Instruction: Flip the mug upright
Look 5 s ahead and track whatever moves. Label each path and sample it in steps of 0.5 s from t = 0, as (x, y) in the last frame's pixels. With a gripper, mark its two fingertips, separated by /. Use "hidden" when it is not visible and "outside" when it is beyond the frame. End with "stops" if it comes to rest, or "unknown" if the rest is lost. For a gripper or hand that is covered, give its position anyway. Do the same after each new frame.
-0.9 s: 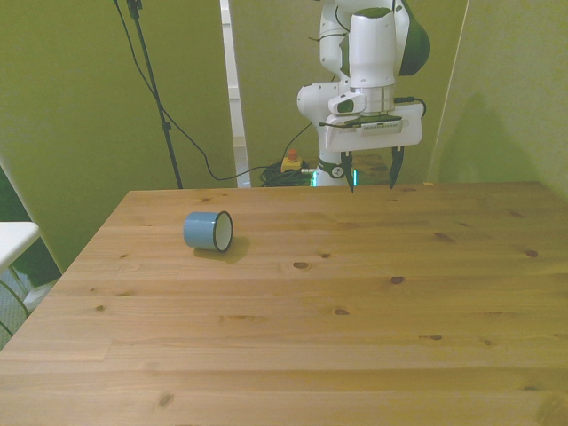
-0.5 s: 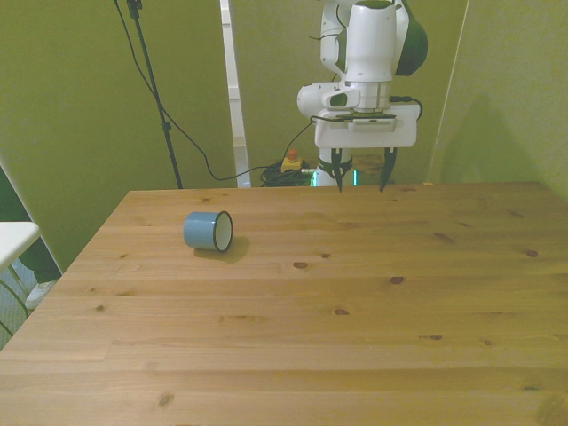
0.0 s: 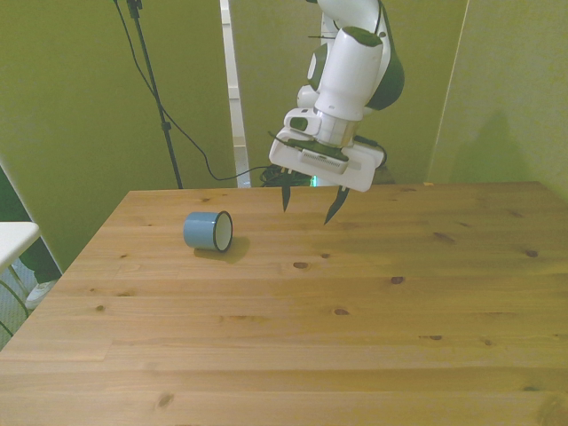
blue enamel mug: (208, 232) (208, 232) (208, 232) (208, 232) (208, 232) (208, 232) (208, 232) (207, 231) (206, 230) (206, 229) (217, 211)
gripper: (291, 206)/(327, 217) (263, 218)/(299, 236) (223, 203)/(255, 225) (213, 199)/(241, 226) (201, 202)/(228, 230) (189, 203)/(215, 232) (185, 201)/(210, 230) (184, 201)/(209, 230) (190, 205)/(208, 225) (196, 209)/(205, 220) (200, 206)/(200, 206)

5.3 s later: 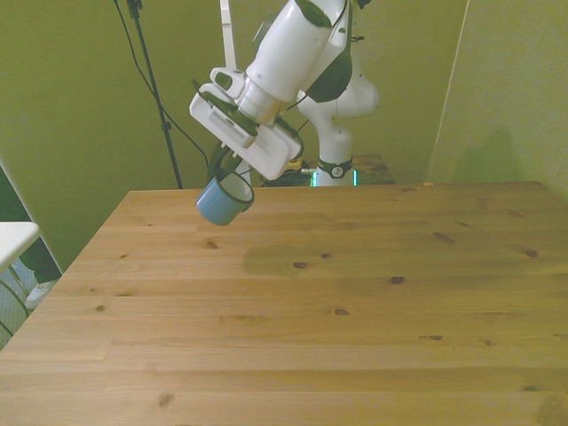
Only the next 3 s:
blue enamel mug: (225, 198) (294, 218) (363, 237) (379, 252) (380, 259) stops
gripper: (215, 183)/(215, 183) (303, 224)/(303, 224) (356, 240)/(356, 240) (357, 254)/(357, 254) (358, 261)/(358, 261) (351, 259)/(360, 258) (324, 206)/(348, 203)

